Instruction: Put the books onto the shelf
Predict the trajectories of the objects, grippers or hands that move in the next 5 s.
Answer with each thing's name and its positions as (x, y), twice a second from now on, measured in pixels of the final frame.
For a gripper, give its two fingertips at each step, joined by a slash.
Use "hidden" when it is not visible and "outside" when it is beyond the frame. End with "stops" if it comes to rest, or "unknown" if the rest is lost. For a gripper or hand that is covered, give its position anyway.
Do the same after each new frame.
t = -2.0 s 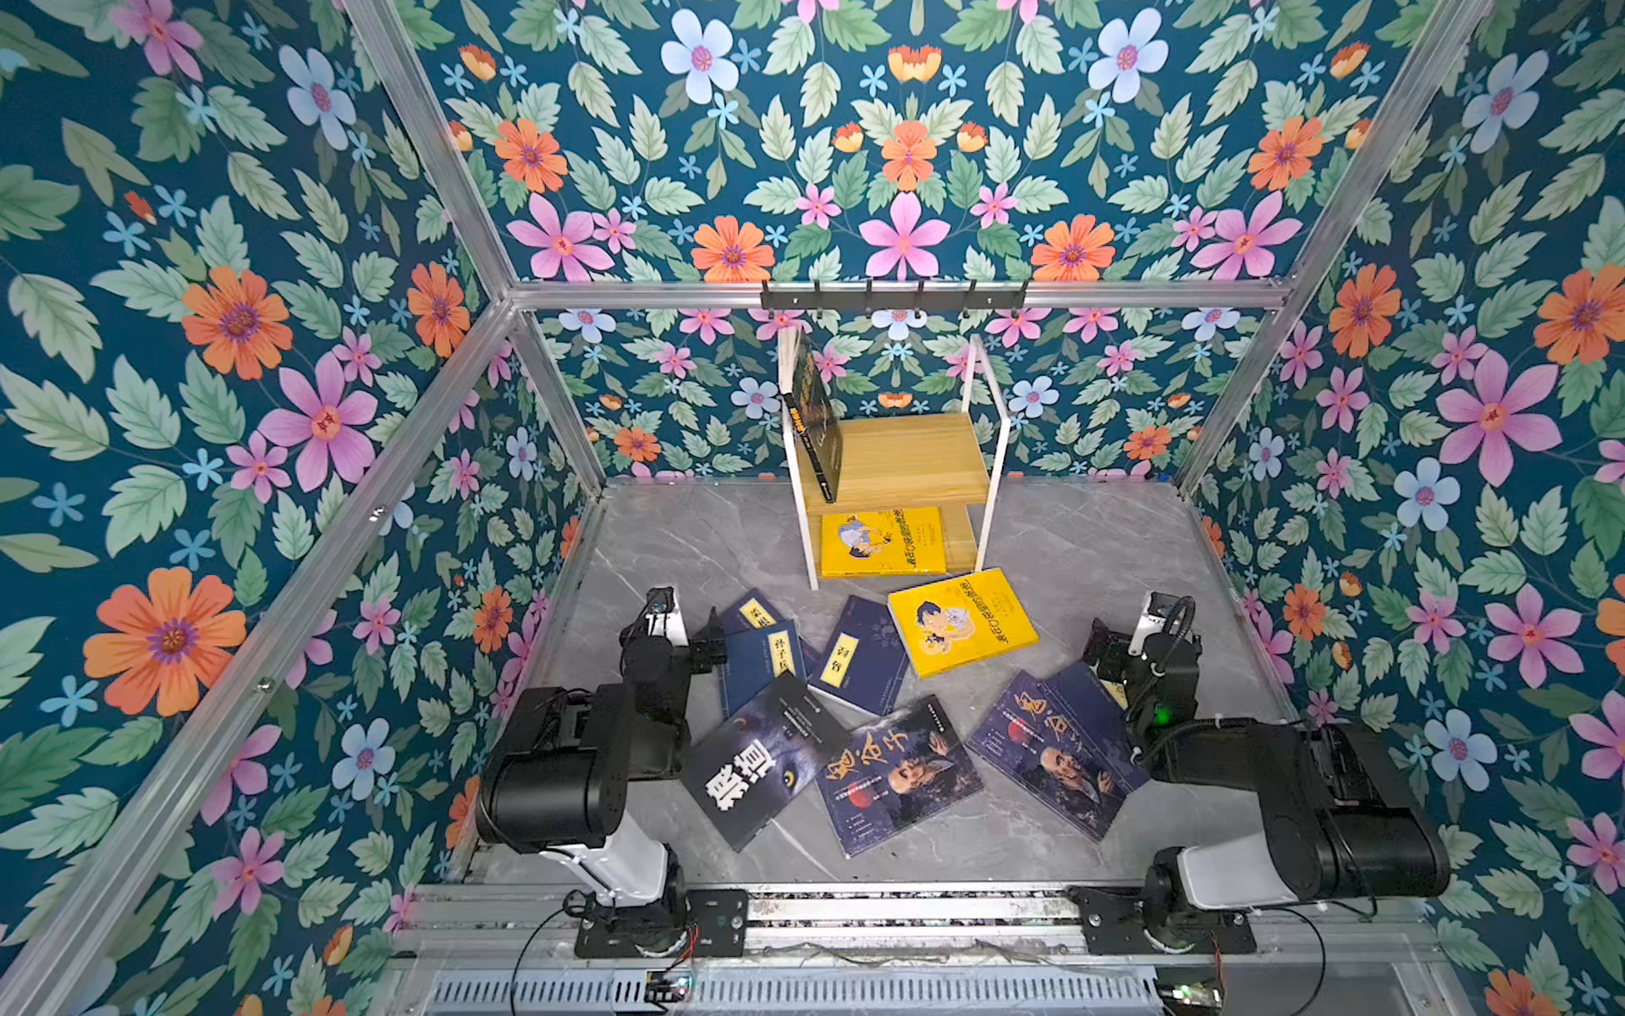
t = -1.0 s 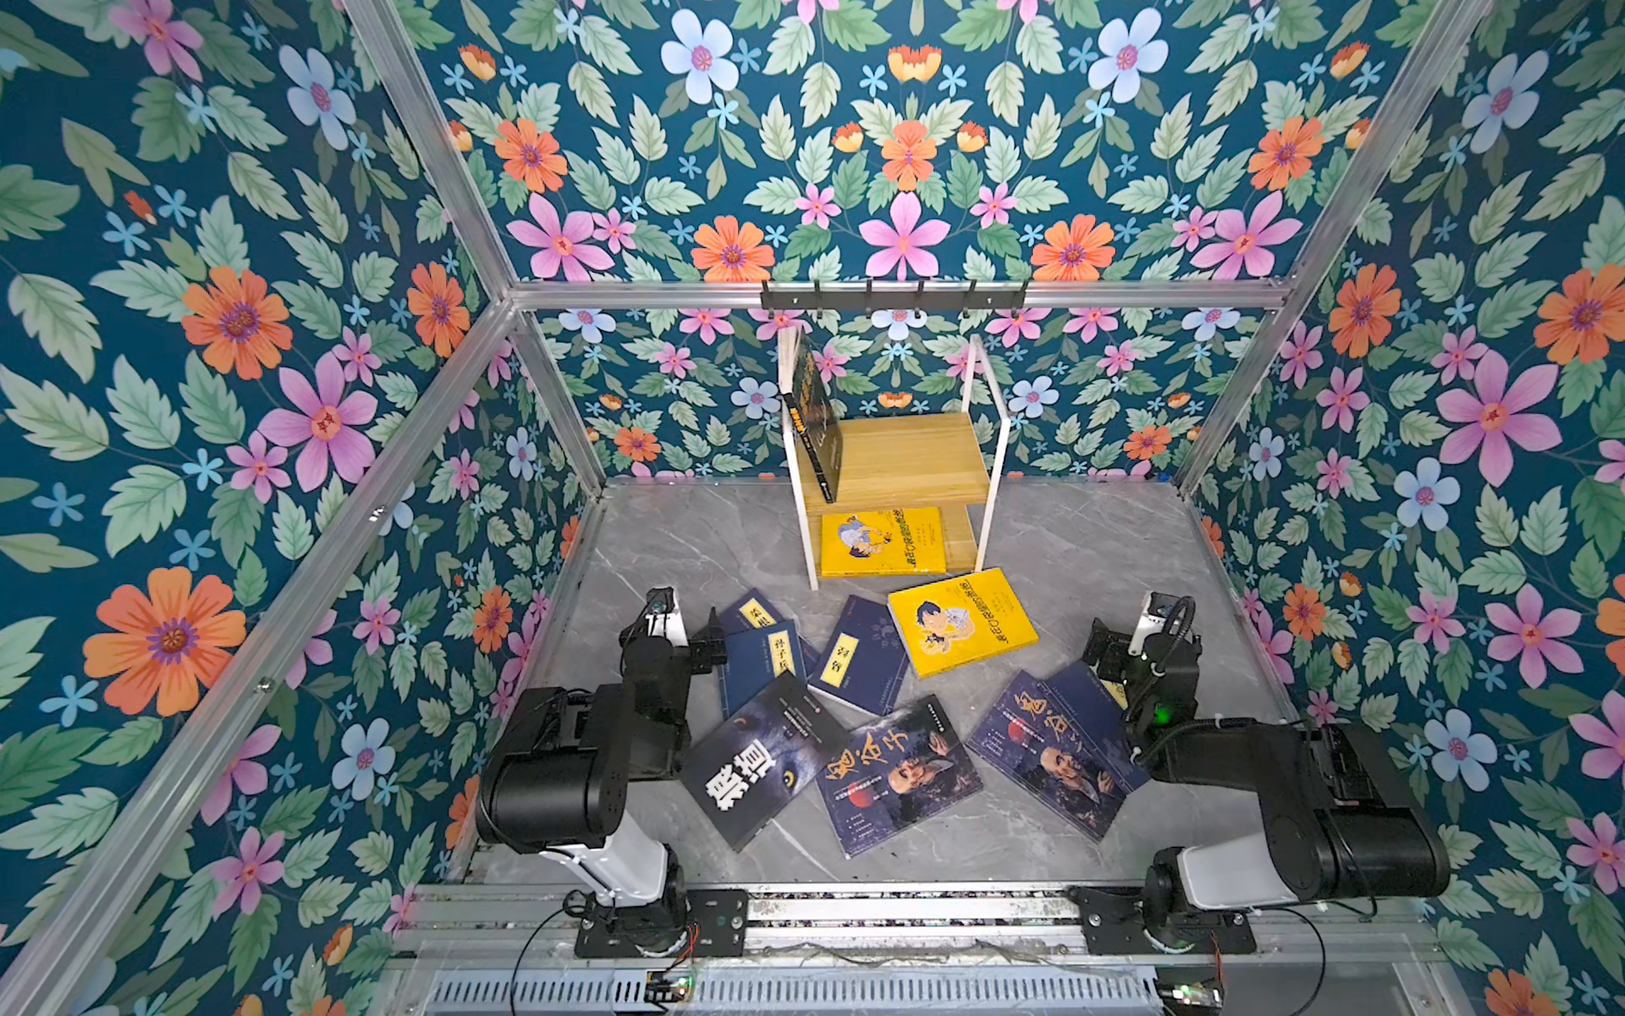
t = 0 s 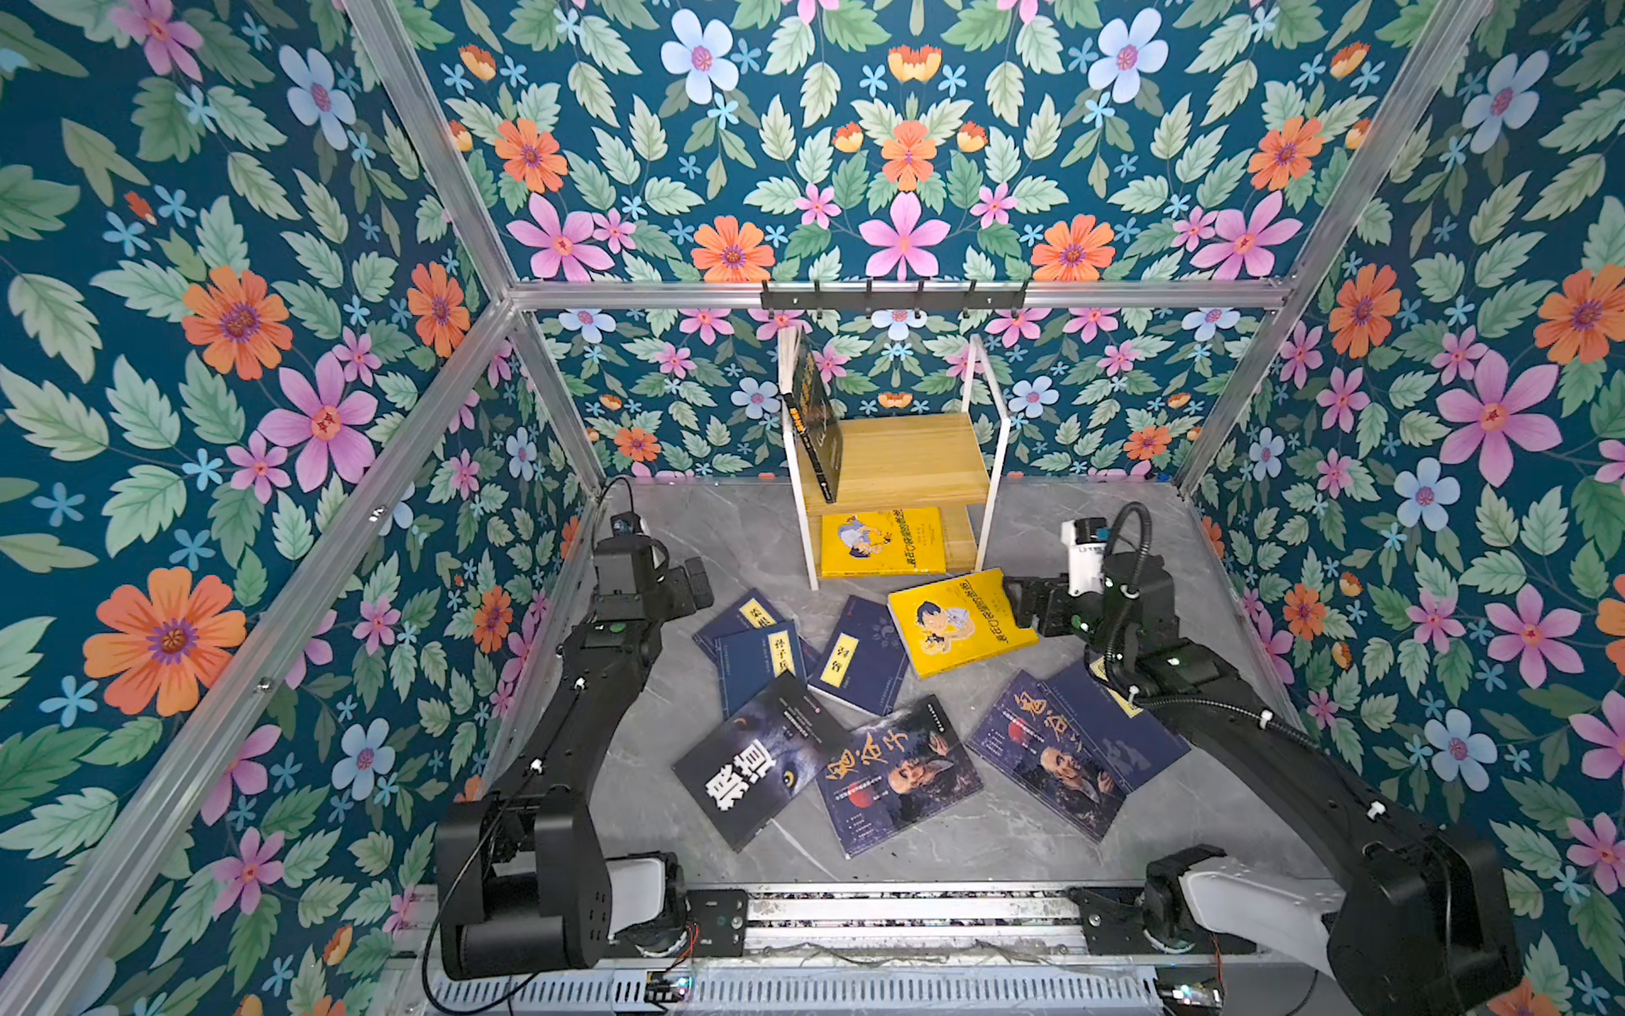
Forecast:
black book with wolf-eye cover: (759, 759) (759, 759) (759, 759) (759, 759) (752, 766) (739, 773) (735, 770) (784, 709) (847, 602) (874, 539) (872, 533)
left gripper: (698, 559)/(708, 597) (683, 621)/(701, 656) (674, 677)/(689, 717) (691, 709)/(656, 785) (697, 720)/(644, 813) (696, 717)/(643, 813) (699, 713)/(645, 808) (676, 608)/(676, 657) (717, 523)/(729, 536) (782, 521)/(776, 534) (826, 531)/(814, 545)
right gripper: (1006, 579)/(1016, 617) (908, 617)/(917, 651) (825, 653)/(834, 682) (800, 680)/(817, 703) (793, 695)/(808, 714) (783, 705)/(797, 721) (781, 704)/(794, 718) (836, 661)/(848, 673) (915, 589)/(924, 601) (949, 544)/(958, 556) (948, 539)/(959, 553)

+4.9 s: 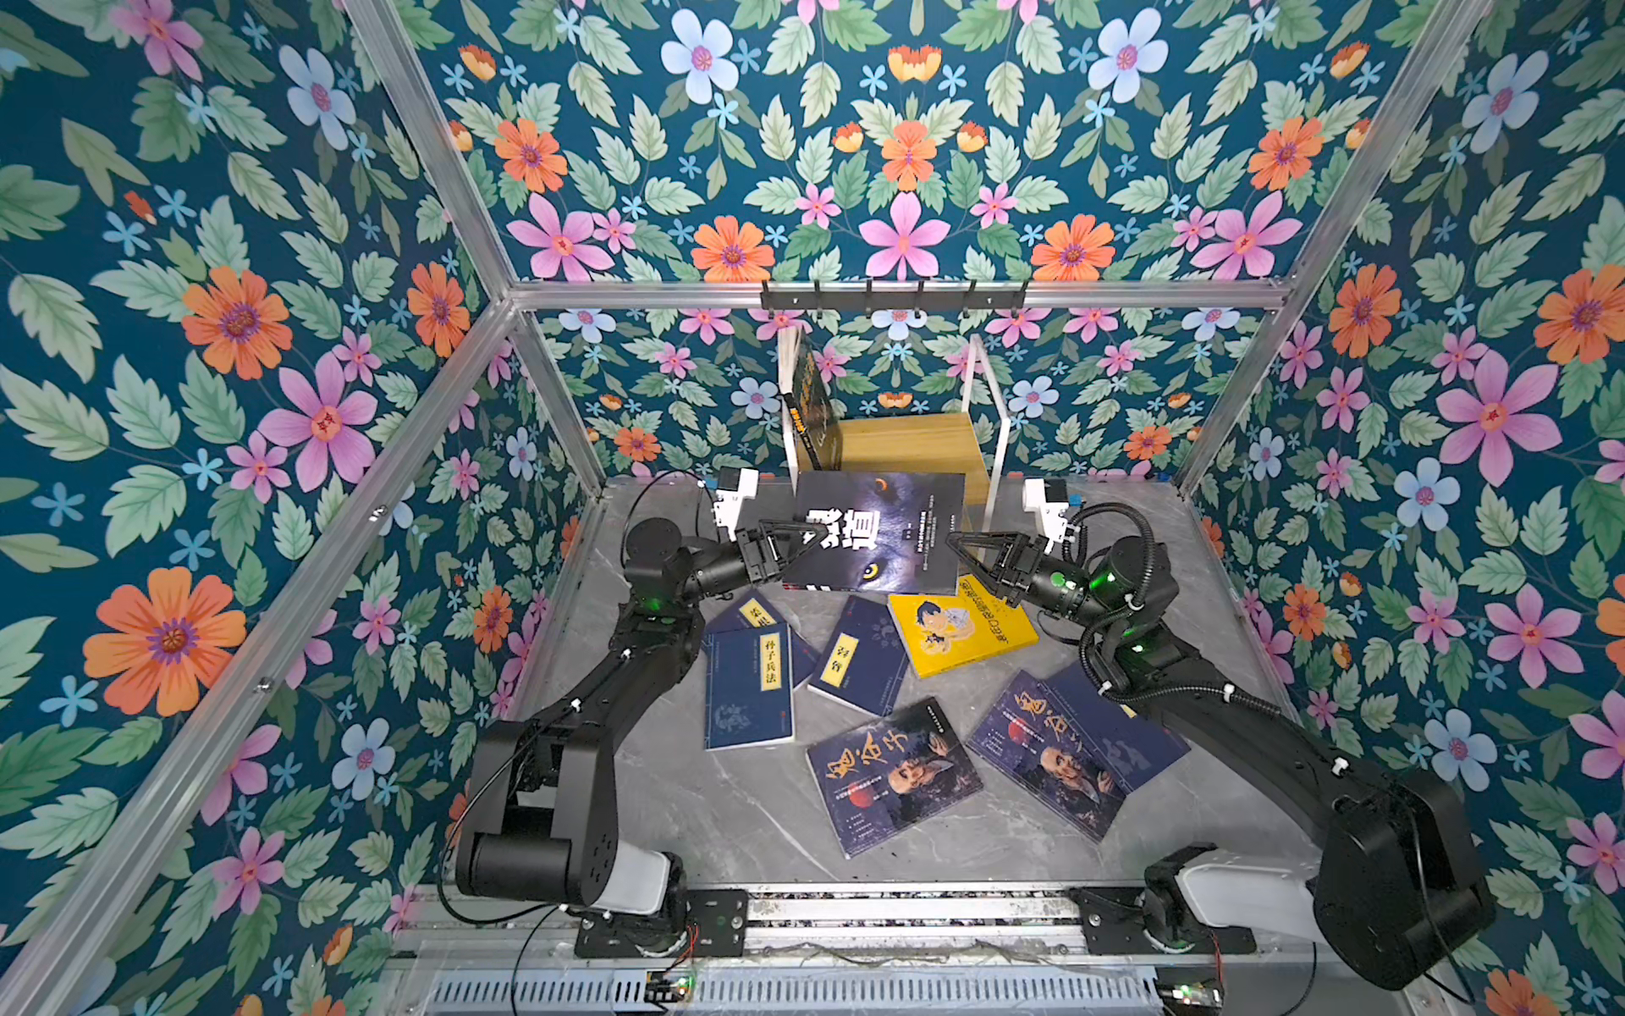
black book with wolf-eye cover: (873, 531) (868, 541) (851, 559) (856, 562) (858, 570) (869, 577) (911, 532) (936, 449) (895, 418) (868, 407) (854, 411)
left gripper: (825, 531)/(812, 546) (828, 531)/(820, 541) (818, 551)/(810, 564) (825, 557)/(817, 571) (831, 560)/(823, 577) (801, 545)/(792, 562) (743, 539)/(736, 559) (707, 539)/(705, 564) (703, 542)/(702, 577) stops
right gripper: (947, 536)/(957, 549) (952, 551)/(965, 571) (917, 582)/(914, 620) (846, 598)/(858, 603) (824, 605)/(843, 598) (864, 612)/(882, 604) (925, 582)/(944, 574) (938, 507)/(960, 505) (892, 477)/(911, 474) (863, 466)/(881, 463) (846, 470)/(867, 466)

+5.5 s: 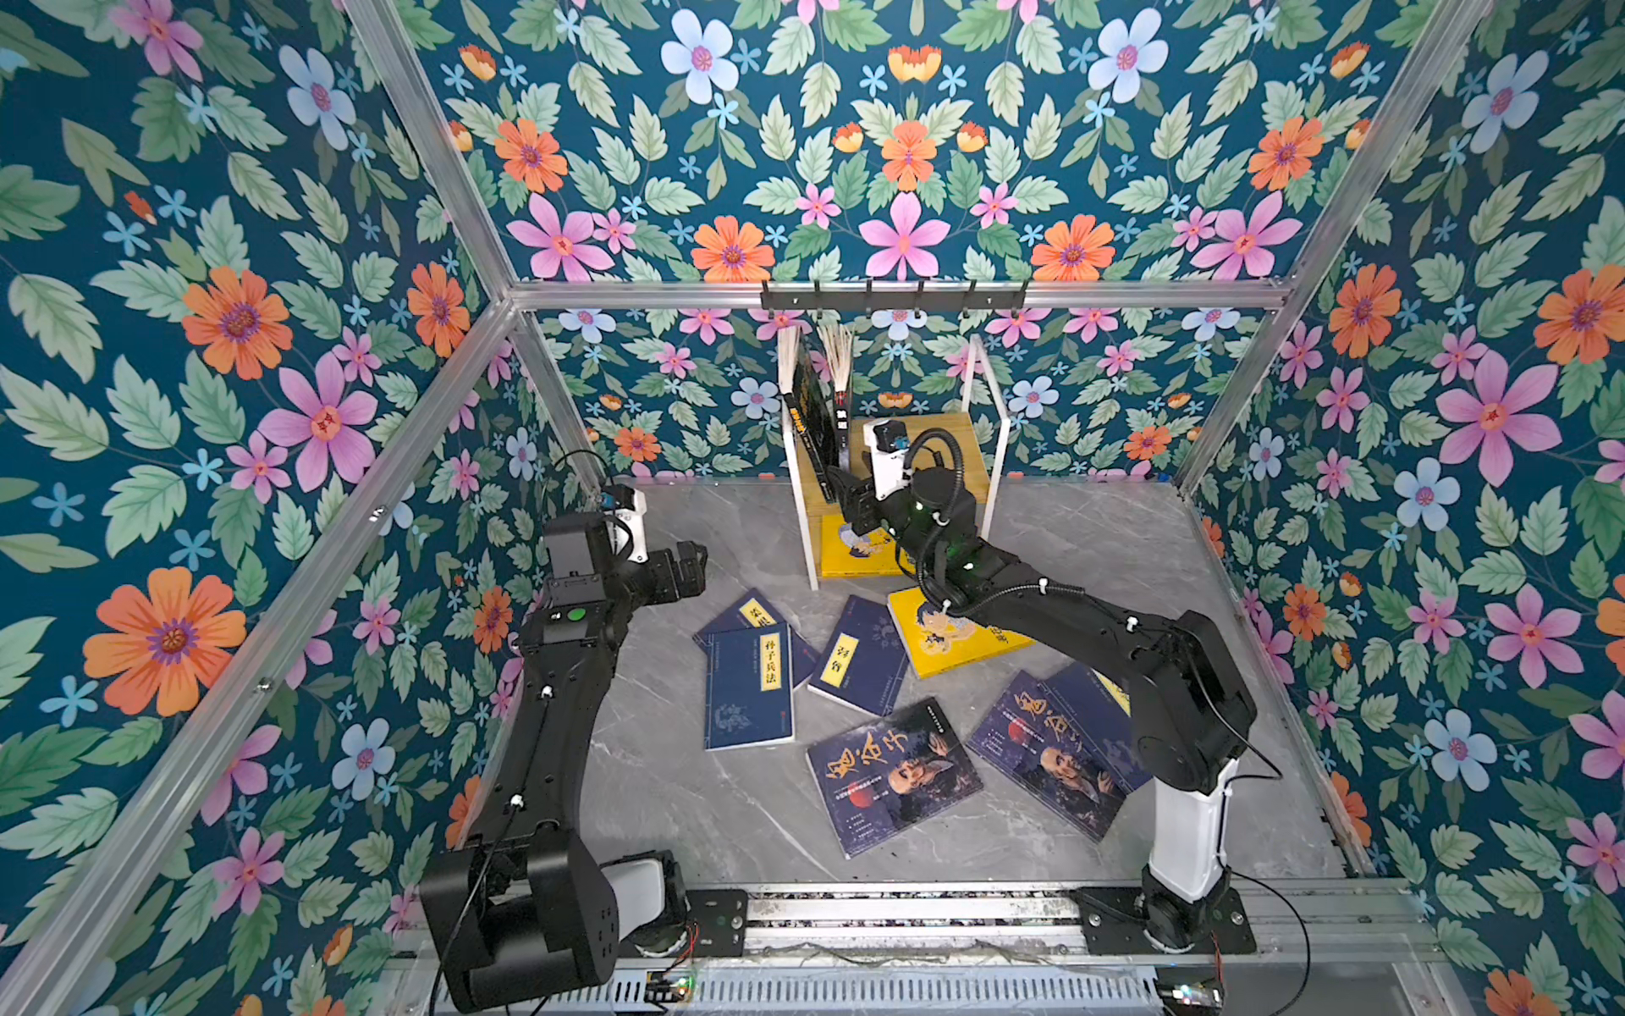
left gripper: (706, 546)/(706, 582) (702, 546)/(702, 582) (703, 546)/(703, 582) (703, 546)/(703, 582) (703, 546)/(703, 582) (704, 550)/(704, 585) (710, 567)/(710, 600) (724, 597)/(719, 627) (733, 625)/(727, 646) (742, 641)/(734, 656) (742, 642)/(736, 652)
right gripper: (830, 475)/(853, 470) (835, 435)/(838, 466) (829, 443)/(829, 471) (842, 439)/(840, 470) (835, 453)/(837, 484) (834, 465)/(837, 494) (841, 503)/(847, 525) (828, 574)/(848, 597) (799, 625)/(813, 649) (781, 658)/(791, 684) (778, 660)/(788, 686)

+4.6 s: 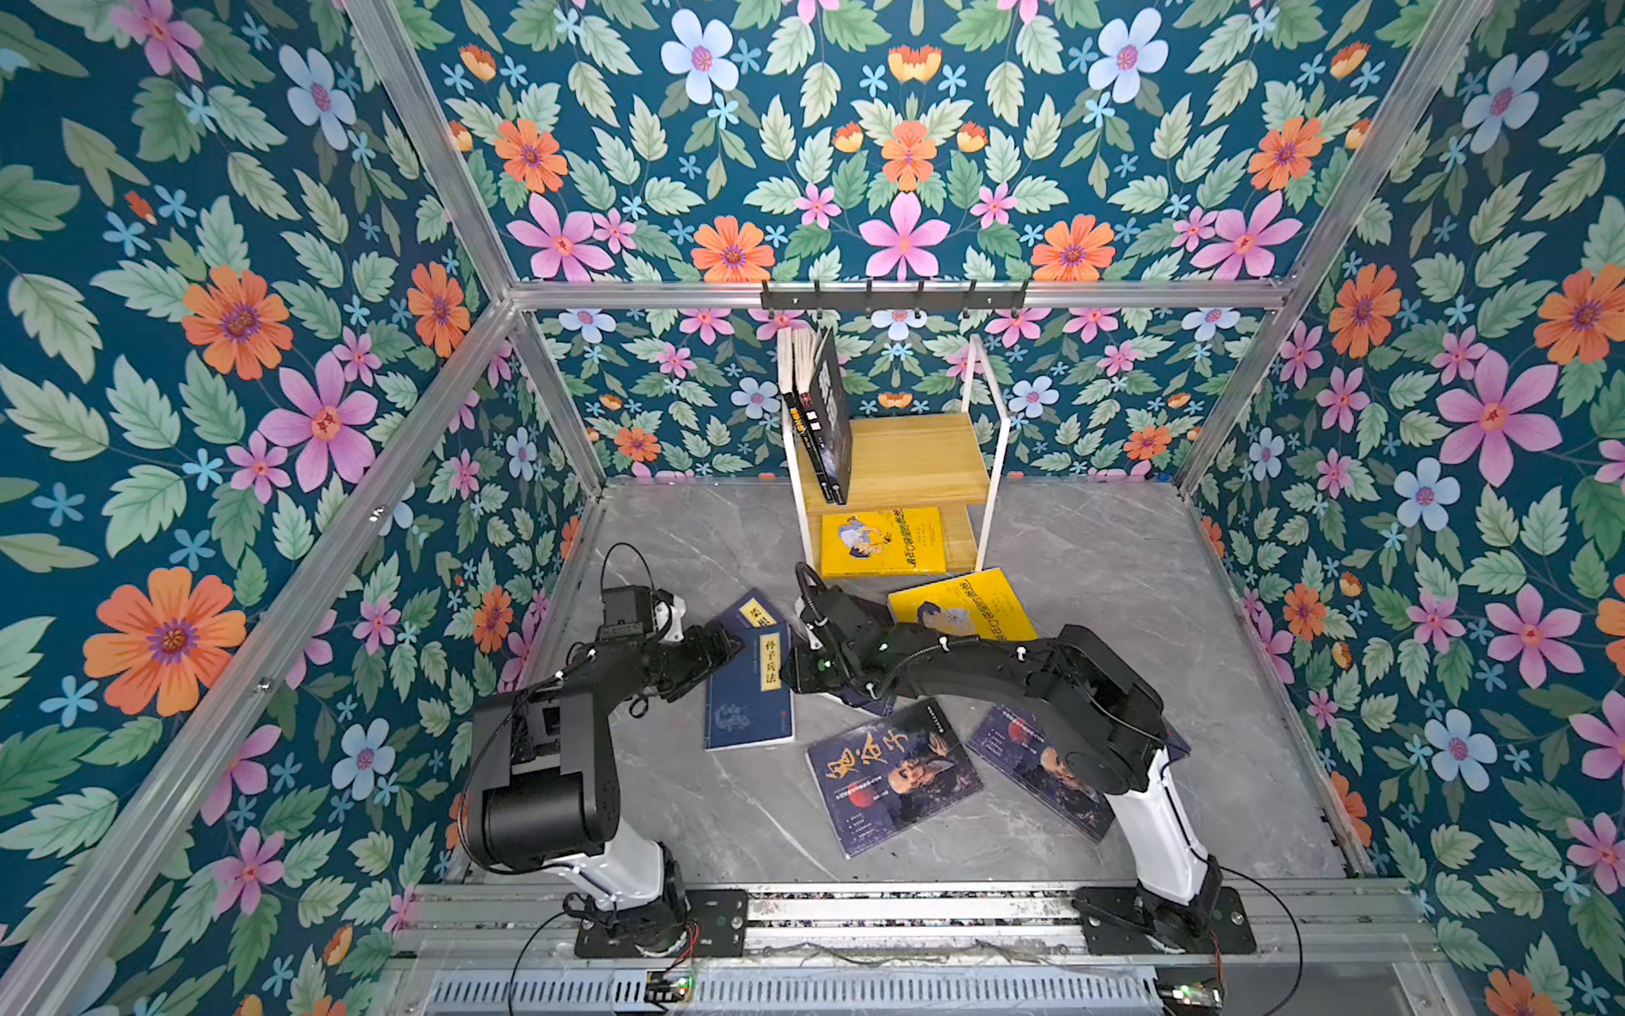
blue book with yellow label: (749, 686) (749, 686) (749, 671) (749, 624) (749, 571) (761, 516) (793, 521) (806, 529) (817, 581) (828, 630) (827, 629)
left gripper: (744, 640)/(736, 655) (741, 643)/(736, 650) (739, 635)/(734, 643) (736, 592)/(731, 601) (736, 540)/(731, 550) (746, 486)/(741, 496) (775, 493)/(769, 500) (778, 497)/(773, 504) (800, 558)/(794, 565) (820, 613)/(812, 621) (817, 591)/(809, 602)
right gripper: (780, 660)/(790, 686) (777, 660)/(787, 686) (772, 655)/(782, 681) (795, 632)/(811, 659) (822, 606)/(844, 633) (831, 562)/(855, 592) (814, 534)/(838, 559) (831, 546)/(844, 561) (846, 591)/(858, 601) (861, 633)/(871, 638) (866, 643)/(877, 649)

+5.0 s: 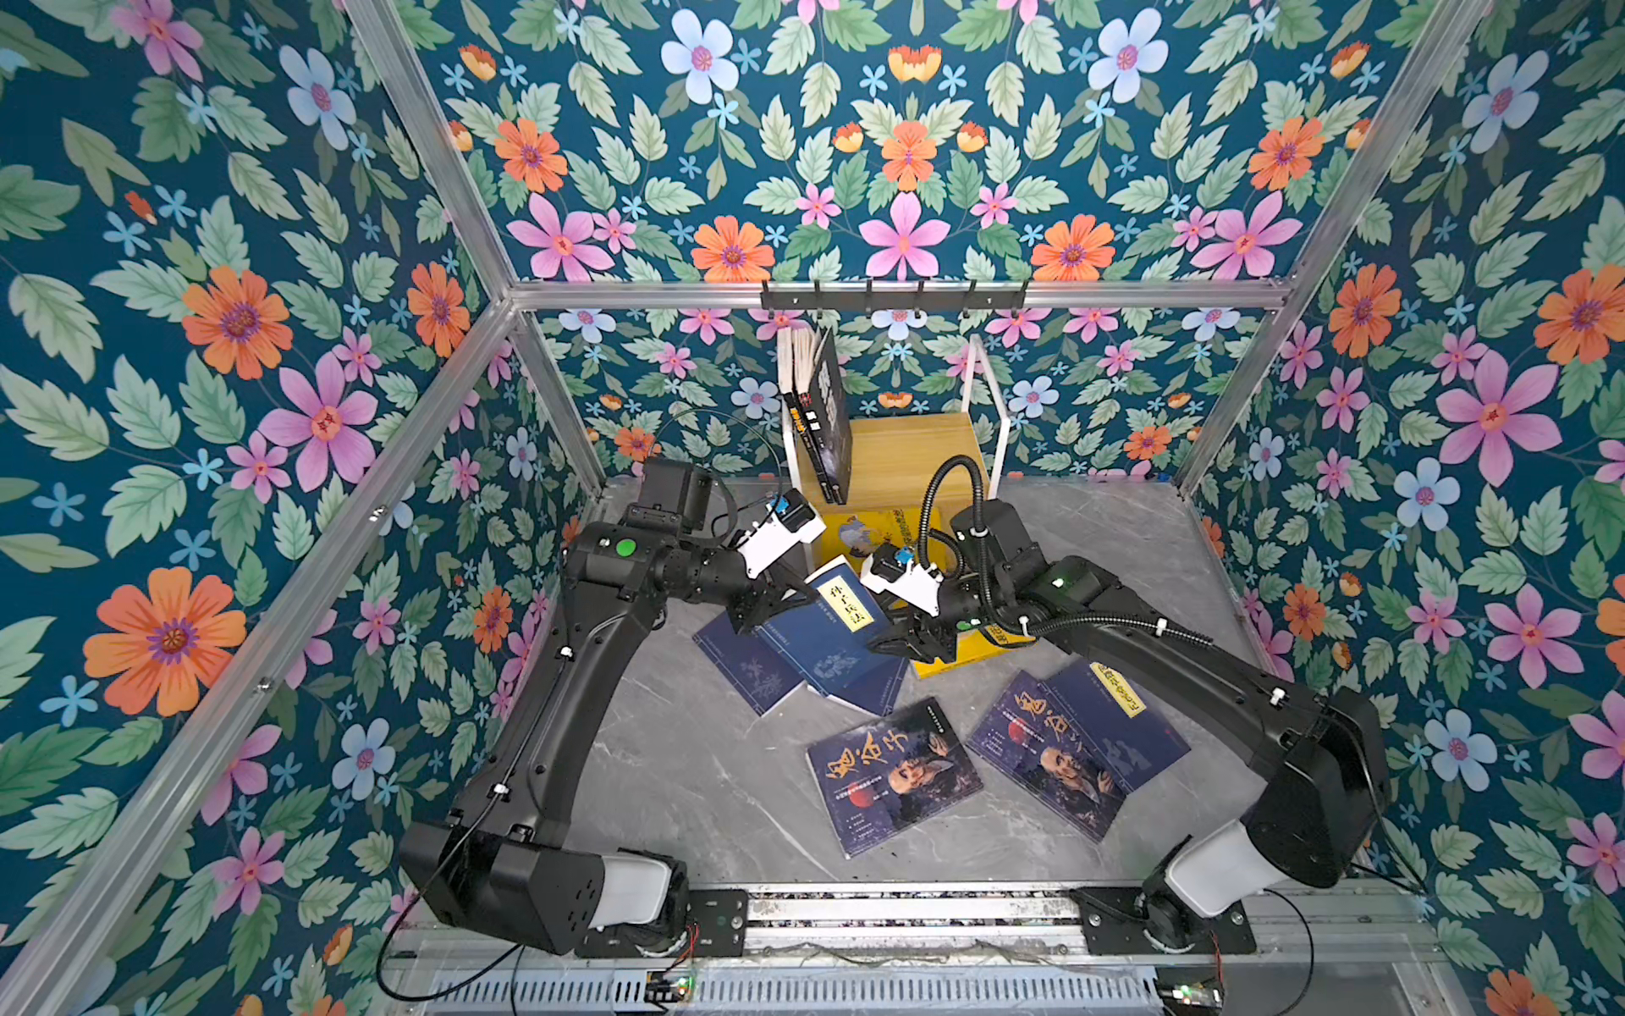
blue book with yellow label: (828, 630) (820, 615) (818, 591) (803, 581) (787, 571) (805, 594) (863, 521) (911, 432) (885, 429) (859, 425) (851, 427)
left gripper: (818, 592)/(810, 602) (805, 587)/(797, 597) (798, 565)/(790, 575) (789, 555)/(782, 565) (780, 546)/(774, 556) (749, 526)/(747, 538) (739, 556)/(734, 574) stops
right gripper: (866, 643)/(876, 648) (868, 655)/(884, 665) (811, 636)/(826, 627) (789, 620)/(805, 613) (769, 605)/(787, 599) (812, 625)/(828, 617) (878, 569)/(894, 561) (911, 488)/(929, 485) (886, 482)/(904, 480) (861, 477)/(879, 475) (843, 475)/(866, 472)

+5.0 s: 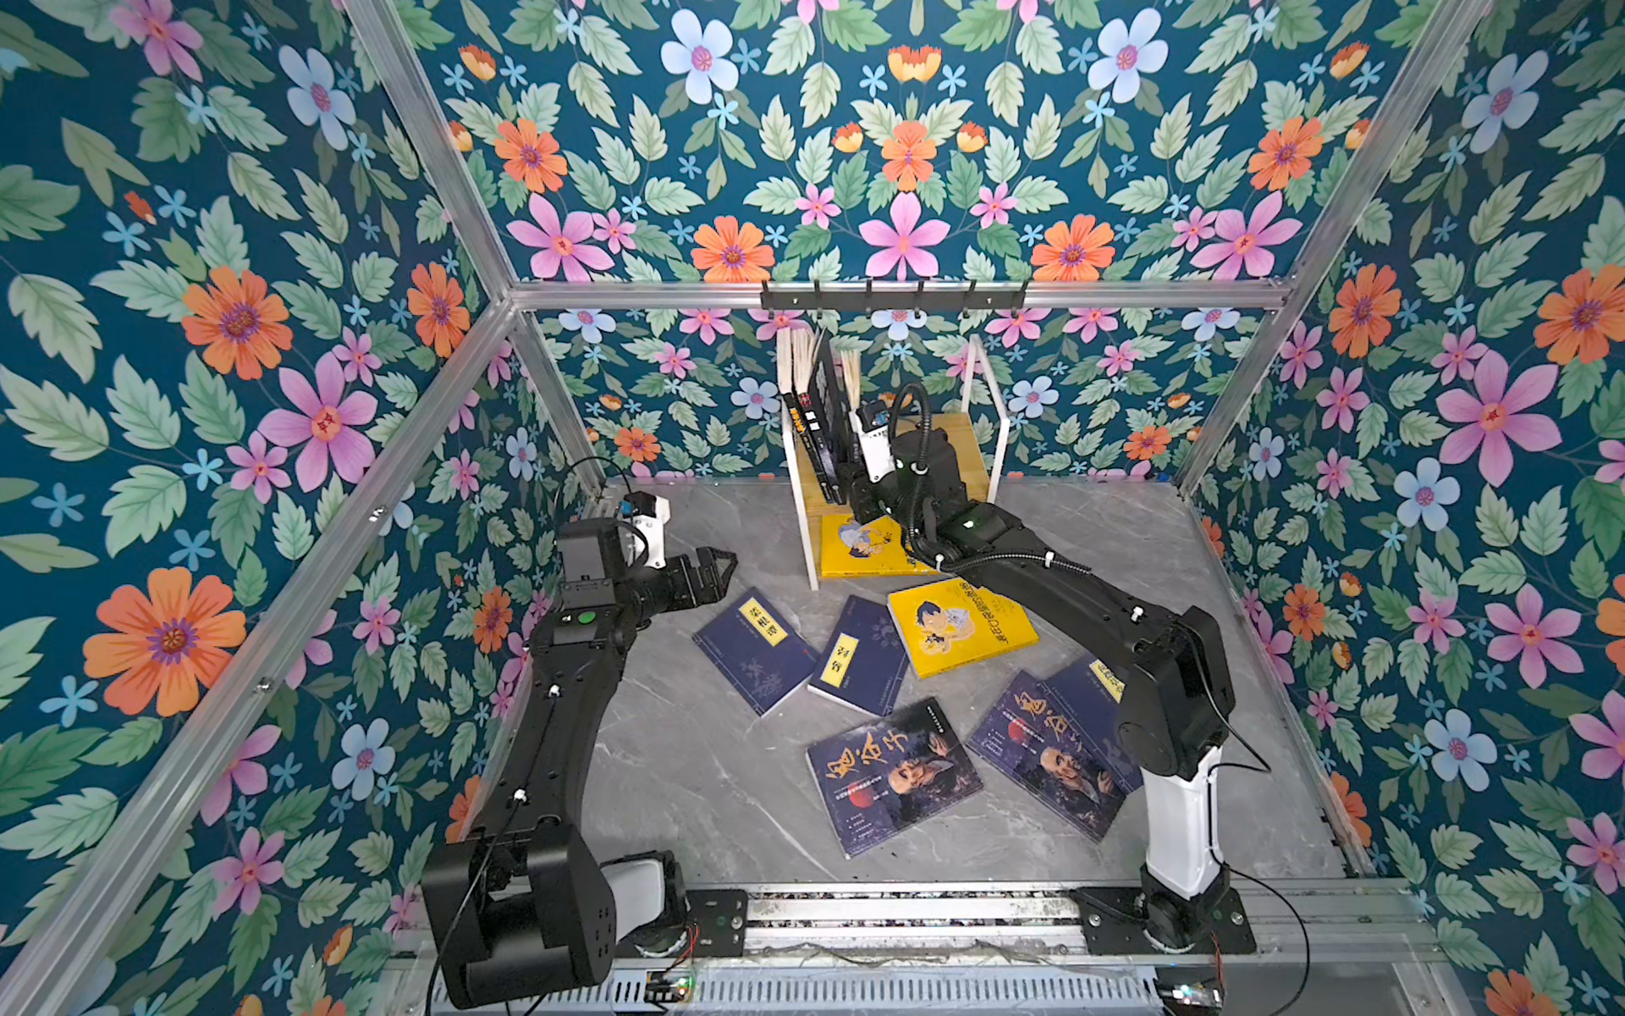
left gripper: (736, 554)/(731, 577) (731, 554)/(726, 580) (729, 554)/(722, 582) (727, 552)/(721, 580) (726, 551)/(721, 579) (726, 551)/(721, 579) (724, 551)/(719, 579) (731, 558)/(724, 586) (767, 590)/(751, 623) (794, 644)/(771, 673) (818, 703)/(790, 728)
right gripper: (843, 475)/(866, 472) (834, 480)/(859, 480) (824, 479)/(848, 488) (829, 484)/(848, 500) (838, 501)/(856, 491) (840, 503)/(858, 486) (840, 495)/(858, 478) (847, 510)/(866, 497) (880, 585)/(906, 597) (889, 675)/(910, 695) (892, 770)/(906, 792)

